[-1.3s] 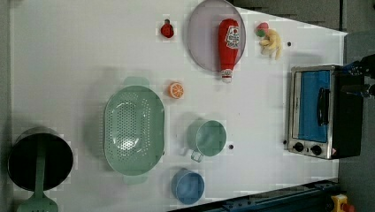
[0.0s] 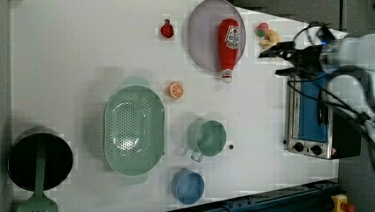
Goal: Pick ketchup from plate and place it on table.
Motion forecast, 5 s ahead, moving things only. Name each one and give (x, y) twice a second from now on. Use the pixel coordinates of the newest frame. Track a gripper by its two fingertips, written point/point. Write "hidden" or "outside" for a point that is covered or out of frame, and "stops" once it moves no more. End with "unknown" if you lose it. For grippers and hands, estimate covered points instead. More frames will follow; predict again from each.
red ketchup bottle: (229, 47) (229, 47) (229, 47) (229, 47) (229, 47) (229, 48) (260, 57) (292, 71) (271, 105) (255, 115) (247, 111)
black robot gripper: (258, 56)/(275, 73) (235, 53)/(252, 63) (224, 50)/(242, 55) (225, 47)/(238, 51) (225, 43)/(234, 46) (226, 40)/(231, 42) (256, 48)/(261, 50) (287, 61)/(292, 64) (268, 94)/(273, 96) (252, 104)/(257, 107) (249, 101)/(262, 108)

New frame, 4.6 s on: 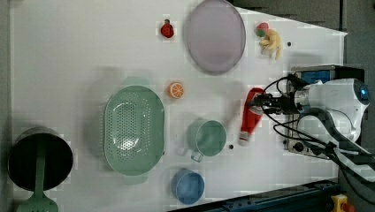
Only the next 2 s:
red ketchup bottle: (252, 114) (245, 110) stops
black robot gripper: (249, 104)/(255, 107) (250, 99)/(267, 108) (295, 90)/(308, 109) (320, 84)/(332, 109) outside

